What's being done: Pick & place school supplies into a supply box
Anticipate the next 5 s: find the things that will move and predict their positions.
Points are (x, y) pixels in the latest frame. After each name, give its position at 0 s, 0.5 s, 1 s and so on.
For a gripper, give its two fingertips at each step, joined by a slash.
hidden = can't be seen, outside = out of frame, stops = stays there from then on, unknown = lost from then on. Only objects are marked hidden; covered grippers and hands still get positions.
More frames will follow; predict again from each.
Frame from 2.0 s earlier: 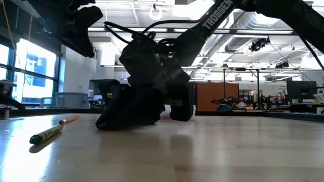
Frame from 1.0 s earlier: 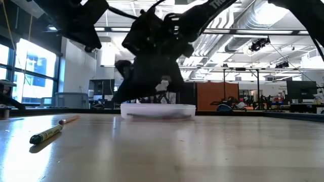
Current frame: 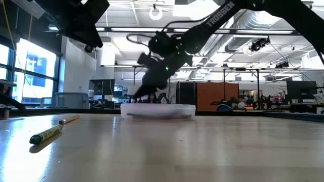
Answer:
orange pencil: (69, 119) (69, 119) (69, 119) (69, 119) (69, 119) (69, 119) (69, 119) (69, 119) (72, 119) (74, 119) (77, 119)
robot's left gripper: (96, 46)/(102, 46) (103, 19)/(108, 20) (104, 26)/(109, 27) (105, 28)/(110, 29) (94, 36)/(97, 38) (89, 39)/(91, 40) (92, 39)/(92, 39) (97, 24)/(97, 25) (102, 24)/(103, 24) (99, 23)/(100, 23) (100, 23)/(100, 23)
robot's right gripper: (134, 97)/(134, 97) (103, 82)/(107, 82) (75, 89)/(83, 91) (76, 91)/(85, 93) (82, 101)/(91, 102) (107, 102)/(115, 102) (142, 66)/(149, 64) (153, 77)/(161, 77) (79, 79)/(89, 82) (57, 105)/(69, 106) (75, 116)/(85, 115)

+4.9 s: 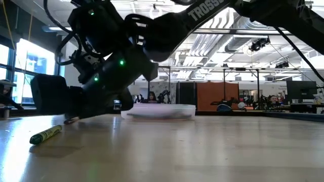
orange pencil: (75, 119) (81, 120) (80, 120) (84, 120) (95, 121) (106, 121) (118, 121) (124, 121) (118, 120) (108, 120) (137, 96)
robot's left gripper: (100, 23)/(100, 23) (99, 24)/(99, 24) (98, 24)/(99, 25) (98, 24)/(100, 24) (100, 22)/(101, 23) (100, 23)/(100, 23) (97, 26)/(98, 26) (96, 27)/(97, 27) stops
robot's right gripper: (69, 115)/(80, 115) (86, 96)/(96, 96) (79, 109)/(89, 111) (79, 101)/(89, 104) (79, 106)/(89, 109) (96, 126)/(105, 125) (125, 140)/(132, 135) (127, 156)/(136, 151) (130, 150)/(134, 149) (126, 143)/(126, 143) (140, 109)/(140, 109)

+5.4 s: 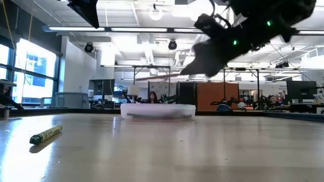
orange pencil: (159, 77) (163, 98) (162, 108) stops
robot's left gripper: (96, 28)/(98, 28) (104, 26)/(106, 26) (105, 26)/(106, 26) (105, 28)/(106, 28) (103, 18)/(102, 18) outside (127, 14)/(123, 11) (138, 37)/(135, 34) (142, 6)/(139, 2) (142, 23)/(138, 19) (93, 34)/(63, 20)
robot's right gripper: (182, 75)/(182, 75) (183, 90)/(183, 90) (172, 89)/(174, 88) (137, 51)/(136, 54) (135, 43)/(135, 47) (145, 62)/(144, 64) (176, 85)/(173, 83) (197, 36)/(196, 37) (208, 21)/(204, 28) (206, 20)/(203, 28) (205, 20)/(203, 28)

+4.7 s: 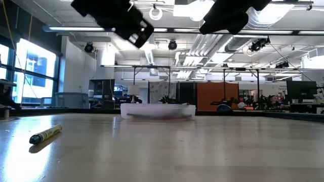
green crayon: (46, 134) (46, 134) (46, 134) (50, 134) (57, 136) (127, 135) (167, 90) (164, 103) (161, 112) stops
robot's left gripper: (138, 26)/(125, 14) (75, 48)/(44, 37) (64, 113)/(37, 109) (36, 160)/(10, 157) (53, 167)/(38, 167) (129, 141)/(122, 141) (188, 86)/(187, 87) (163, 101)/(166, 100) (166, 77)/(171, 77) (148, 84)/(149, 84) (136, 91)/(139, 90)
robot's right gripper: (206, 20)/(203, 28) (203, 22)/(201, 29) (199, 20)/(198, 27) (190, 23)/(190, 29) (189, 23)/(189, 29) (193, 18)/(192, 27) outside outside outside outside outside

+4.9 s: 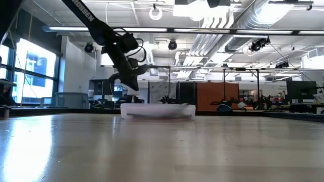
green crayon: (161, 113) (161, 113) (159, 113) (158, 113) (156, 113) (148, 114) (134, 114) (135, 114) (142, 114) (147, 113) (151, 112)
clear supply box with pink lid: (158, 111) (158, 111) (156, 111) (155, 111) (153, 111) (145, 111) (134, 111) (138, 110) (146, 108) (151, 106) (156, 104)
robot's left gripper: (138, 91)/(140, 90) (129, 101)/(129, 101) (129, 106)/(129, 106) (133, 103)/(134, 103) (128, 104)/(133, 104) (127, 111)/(130, 111) (131, 111)/(132, 111) (141, 108)/(141, 108) (152, 94)/(152, 94) (155, 90)/(156, 90) (157, 90)/(157, 90)
robot's right gripper: outside (168, 49)/(168, 49) (170, 86)/(170, 86) (175, 94)/(175, 94) (176, 95)/(176, 95) (181, 101)/(181, 101) (182, 97)/(182, 97) (188, 93)/(188, 93) (194, 66)/(194, 66) (218, 66)/(218, 66) (223, 105)/(223, 105)

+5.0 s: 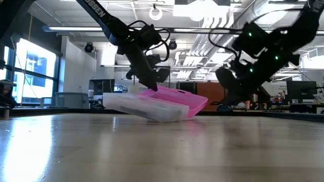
green crayon: (151, 112) (153, 113) (153, 113) (151, 114) (152, 115) (149, 115) (147, 115) (145, 114) (143, 114) hidden hidden
clear supply box with pink lid: (156, 104) (159, 103) (161, 102) (160, 103) (165, 102) (163, 99) (155, 101) (148, 104) (140, 107) (191, 108) (191, 108)
robot's left gripper: (157, 90)/(157, 90) (167, 85)/(167, 85) (165, 87)/(166, 87) (168, 87)/(169, 87) (172, 82)/(175, 82) (170, 68)/(173, 66) (154, 13)/(156, 10) outside outside (130, 4)/outside (138, 14)/(139, 8)
robot's right gripper: (223, 105)/(223, 105) (221, 111)/(221, 111) (205, 104)/(205, 104) (195, 95)/(195, 95) (195, 96)/(195, 96) (189, 87)/(189, 87) (166, 66)/(166, 66) (135, 89)/(135, 89) (139, 103)/(139, 103) (181, 77)/(181, 77) (193, 61)/(193, 61)

